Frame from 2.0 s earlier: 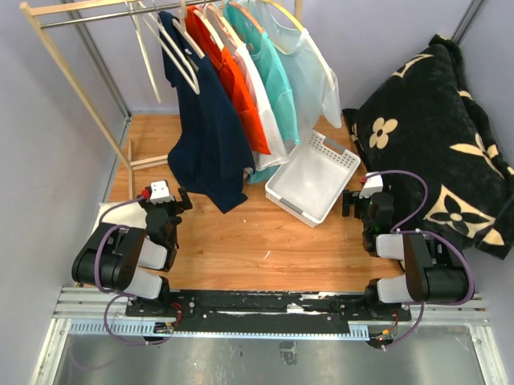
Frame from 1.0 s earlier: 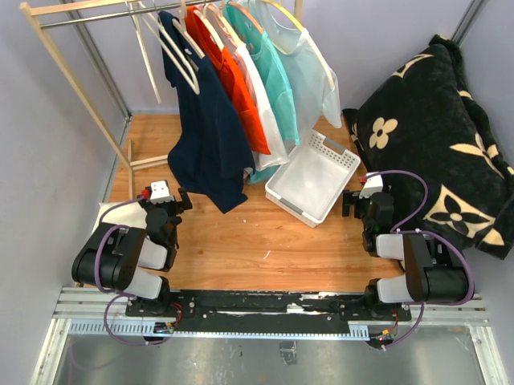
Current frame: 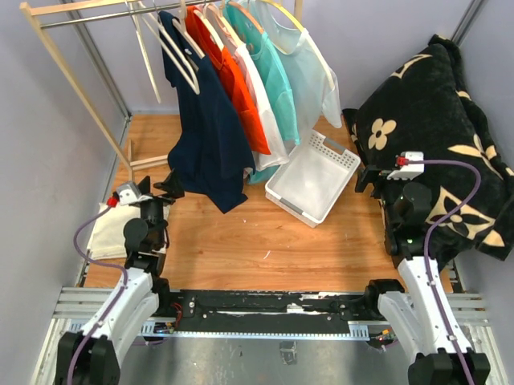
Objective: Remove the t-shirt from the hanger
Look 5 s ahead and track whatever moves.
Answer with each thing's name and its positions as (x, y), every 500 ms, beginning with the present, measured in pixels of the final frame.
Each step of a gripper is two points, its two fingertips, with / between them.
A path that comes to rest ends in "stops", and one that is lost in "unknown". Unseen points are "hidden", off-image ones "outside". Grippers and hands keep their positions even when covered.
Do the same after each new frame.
robot's left gripper: (148, 176)/(174, 168) (154, 159)/(176, 153) (164, 159)/(189, 153) (171, 160)/(195, 158) (175, 162)/(200, 161) (180, 158)/(203, 159) (185, 159)/(206, 159) (179, 156)/(202, 156) stops
robot's right gripper: (361, 168)/(392, 168) (351, 159)/(380, 157) (355, 147)/(386, 145) (338, 94)/(369, 87) (315, 79)/(343, 71) (314, 73)/(342, 66) (316, 73)/(344, 67) (314, 55)/(344, 46) (301, 52)/(328, 40) (300, 49)/(316, 42) (306, 43)/(310, 41)

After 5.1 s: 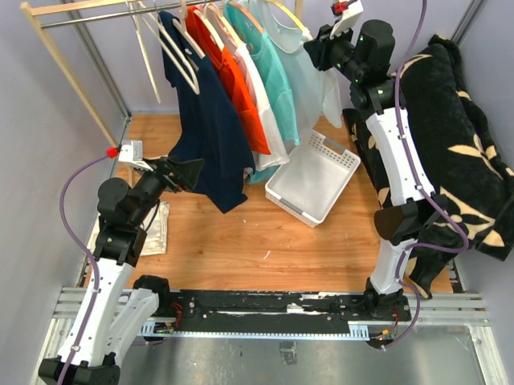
white t-shirt: (300, 72) (302, 72) (303, 72) (308, 79) (316, 95) (349, 105) (371, 128) (354, 156) (353, 169) (354, 174) (354, 181)
yellow hanger: (296, 32) (297, 30) (299, 29) (310, 33) (332, 45) (379, 44) (417, 52) (371, 113) (371, 127) (371, 135) (373, 145)
white plastic basket: (312, 178) (312, 178) (312, 178) (314, 180) (318, 183) stops
robot's left gripper: (178, 157)/(202, 159) (178, 158)/(201, 159) (178, 158)/(201, 160) (178, 158)/(201, 161) (182, 159)/(204, 165) (187, 162)/(205, 172) (186, 161)/(204, 173) (186, 138)/(204, 150) (198, 123)/(223, 132) (260, 143)/(291, 159) (310, 117)/(343, 131)
robot's right gripper: (306, 43)/(310, 41) (301, 42)/(304, 41) (305, 33)/(308, 31) (313, 46)/(316, 45) (333, 81)/(337, 80) (392, 80)/(396, 79) (434, 98)/(440, 97) (386, 143)/(390, 142) (389, 153)/(393, 152) (387, 158)/(391, 157) (387, 173)/(390, 172)

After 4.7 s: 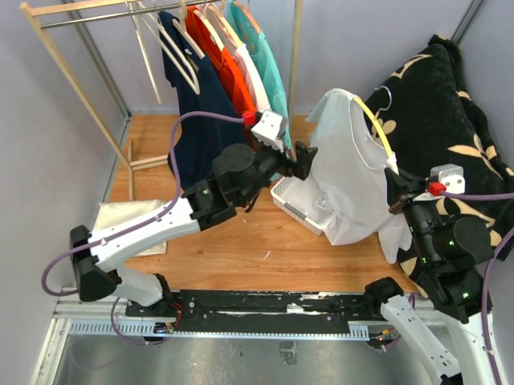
white t-shirt: (354, 176) (353, 184) (353, 187) (350, 186) (346, 183) (345, 181) (343, 181) (342, 182) (340, 165) (337, 158) (336, 157)
yellow hanger: (372, 140) (373, 149) (370, 153) (365, 155) (359, 154) (358, 152) (354, 154) (352, 154) (346, 124) (342, 112) (339, 109)
robot's left gripper: (285, 132)/(317, 146) (323, 116)/(353, 128) (333, 122)/(350, 129) (356, 141)/(356, 142) (344, 145)/(364, 167) (339, 120)/(363, 145) (356, 116)/(377, 138) (363, 127)/(364, 128) (352, 84)/(353, 85) (350, 77)/(351, 78) (342, 70)/(343, 71)
robot's right gripper: (387, 166)/(391, 166) (391, 179)/(395, 178) (390, 182)/(394, 181) (382, 181)/(386, 180) (376, 176)/(380, 175) (376, 179)/(380, 178) (373, 181)/(377, 179) (364, 183)/(386, 176) (364, 188)/(396, 177) (365, 197)/(393, 188) (376, 196)/(382, 195)

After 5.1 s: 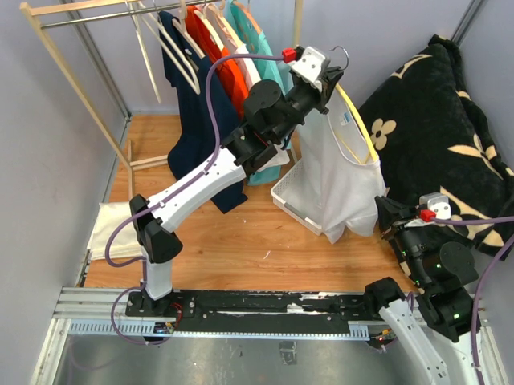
white t-shirt: (336, 156) (335, 156) (336, 153) (326, 156) (317, 162) (317, 167) (319, 171) (319, 173) (320, 174) (320, 174) (324, 176)
yellow hanger: (339, 107) (337, 108) (339, 104) (338, 101) (338, 123) (344, 144) (349, 154) (350, 160) (351, 162) (352, 161) (357, 163)
robot's left gripper: (341, 69)/(342, 70) (340, 70)/(341, 70) (338, 61)/(339, 61) (333, 47)/(334, 47) (340, 87)/(341, 87) (348, 103)/(349, 103) (359, 116)/(360, 117) (360, 125)/(361, 126) (361, 124)/(361, 125) (361, 124)/(361, 125) (352, 116)/(365, 129)
robot's right gripper: (378, 195)/(380, 194) (369, 196)/(387, 191) (377, 192)/(377, 192) (371, 196)/(372, 196) (388, 193)/(410, 192) (395, 177)/(423, 173) (370, 169)/(396, 161) (361, 167)/(383, 160) (359, 169)/(371, 165) (363, 168)/(366, 167) (367, 170)/(371, 169)

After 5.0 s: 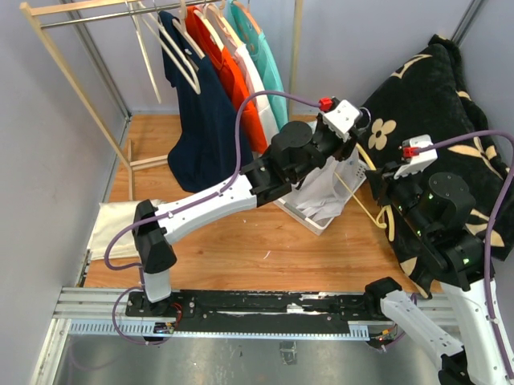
white t-shirt: (324, 176) (328, 172) (331, 168) (332, 166) (332, 166) (326, 164) (318, 172) (334, 160) (335, 162) (330, 168) (324, 185)
yellow hanger: (357, 164) (363, 163) (368, 161) (371, 160) (377, 163) (393, 167) (409, 161) (422, 155) (427, 155) (430, 156) (423, 161)
robot's left gripper: (351, 116)/(365, 129) (325, 126)/(343, 141) (336, 144)/(352, 159) (349, 140)/(349, 140) (335, 115)/(336, 115) (328, 102)/(328, 103) (315, 128)/(316, 129) (336, 94)/(337, 94) (350, 88)/(350, 89) (347, 91)/(348, 91) (332, 146)/(332, 146)
robot's right gripper: (368, 169)/(371, 169) (375, 170)/(378, 169) (382, 169)/(386, 168) (384, 170)/(388, 169) (389, 173)/(393, 173) (411, 185)/(415, 184) (426, 177)/(431, 177) (436, 170)/(440, 171) (441, 172)/(446, 173) (443, 174)/(448, 174) (436, 175)/(441, 175)

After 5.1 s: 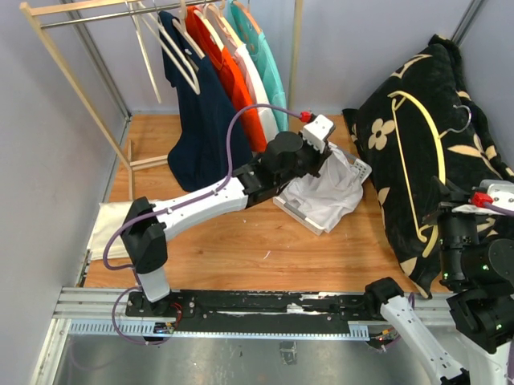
yellow hanger: (422, 161) (413, 163) (408, 164) (408, 164) (402, 163) (365, 147) (333, 103) (309, 62) (301, 52) (292, 42) (286, 39)
robot's left gripper: (331, 150)/(332, 151) (315, 172)/(315, 172) (299, 152)/(299, 152) (292, 143)/(309, 148) (289, 139)/(311, 147) (266, 166)/(287, 175) (245, 183)/(265, 191) (224, 192)/(243, 199) (217, 196)/(236, 203) (214, 197)/(233, 203) (213, 197)/(232, 203)
robot's right gripper: (436, 175)/(440, 175) (427, 175)/(432, 175) (423, 174)/(427, 174) (423, 174)/(427, 174) (418, 174)/(422, 174) (377, 154)/(380, 153) (349, 108)/(353, 107) (326, 67)/(329, 65) (318, 49)/(321, 48) (304, 47)/(308, 46) (299, 42)/(302, 41)

